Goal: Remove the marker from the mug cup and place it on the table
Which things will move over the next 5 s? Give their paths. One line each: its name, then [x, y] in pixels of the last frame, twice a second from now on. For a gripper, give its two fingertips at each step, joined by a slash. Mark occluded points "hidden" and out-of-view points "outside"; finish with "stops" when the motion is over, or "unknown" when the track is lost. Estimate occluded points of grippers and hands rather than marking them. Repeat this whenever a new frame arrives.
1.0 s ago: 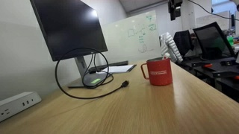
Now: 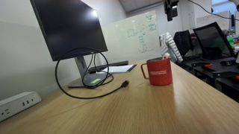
white marker with red dots: [160, 68] [160, 68] [160, 68] [160, 68] [160, 68] [160, 68] [160, 68] [160, 68] [160, 67] [160, 66] [157, 58]
gripper: [170, 21]/[174, 17] [168, 28]/[168, 25] [165, 41]/[164, 41] [160, 54]/[158, 56] [156, 60]/[154, 62] [156, 59]/[154, 61] [156, 56]/[154, 57] [163, 57]/[162, 58] [166, 59]/[165, 60] [166, 61]/[165, 61] [163, 53]/[162, 53]

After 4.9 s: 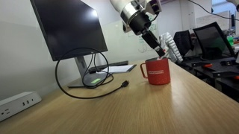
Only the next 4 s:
white marker with red dots: [158, 62] [156, 46] [150, 36] [139, 43] [131, 53] [134, 55] [146, 57] hidden hidden
gripper: [163, 56]/[163, 56] [160, 42]/[160, 41] [158, 31]/[157, 29] [143, 40]/[141, 40] [134, 52]/[131, 52] [134, 56]/[132, 57] [148, 57]/[145, 58] [157, 60]/[155, 61] [157, 60]/[150, 62]

